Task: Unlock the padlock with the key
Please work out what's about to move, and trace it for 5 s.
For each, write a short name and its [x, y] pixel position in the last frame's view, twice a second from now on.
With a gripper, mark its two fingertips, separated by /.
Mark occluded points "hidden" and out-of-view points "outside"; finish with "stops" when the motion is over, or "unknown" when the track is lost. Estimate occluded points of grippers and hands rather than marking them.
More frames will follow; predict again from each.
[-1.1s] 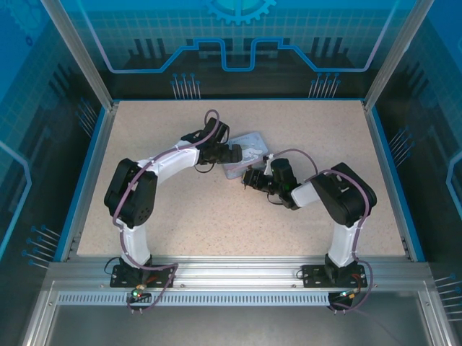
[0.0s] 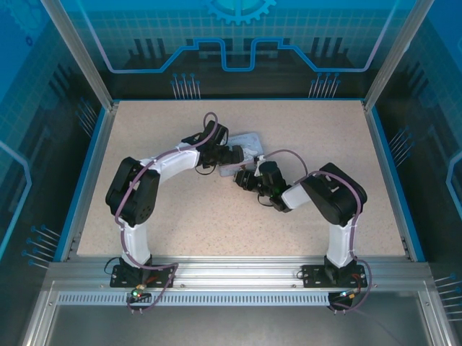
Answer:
small blue padlock: [242, 172] [240, 171] [240, 171] [241, 172] [242, 172] [244, 171] [248, 169] [251, 167] [253, 166] [262, 165] [271, 162]
small metal keys on a ring: [238, 179] [236, 178] [237, 178] [238, 178] [238, 179] [240, 178] [242, 176] [245, 175] [246, 174] [253, 172] [263, 168]
robot's right gripper: [236, 176]/[241, 177] [238, 176]/[238, 176] [239, 177]/[239, 177] [242, 178]/[242, 178] [243, 176]/[243, 176] [245, 174]/[245, 174] [250, 172]/[250, 172] [253, 169]/[253, 170] [254, 169]/[254, 169] [263, 169]/[263, 169] [272, 165]/[272, 166]

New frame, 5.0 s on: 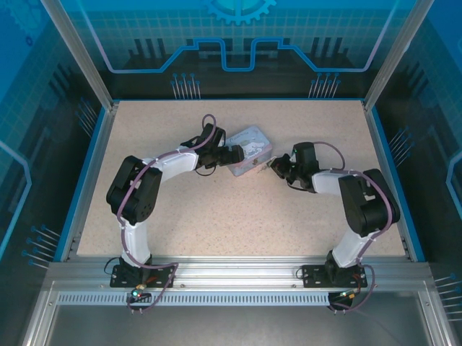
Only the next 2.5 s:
small blue padlock: [271, 162] [286, 174] [303, 186] [310, 192] stops
small metal keys on a ring: [263, 168] [277, 179] [293, 188] [299, 192] stops
robot's left gripper: [218, 162]/[238, 158] [213, 166]/[235, 161] [207, 166]/[230, 162] [197, 158]/[221, 153] [161, 163]/[187, 160] [143, 165]/[169, 162]
robot's right gripper: [271, 165]/[271, 166] [285, 178]/[285, 178] [303, 186]/[305, 189] [318, 175]/[329, 193] [324, 164]/[346, 179] [320, 163]/[346, 169]

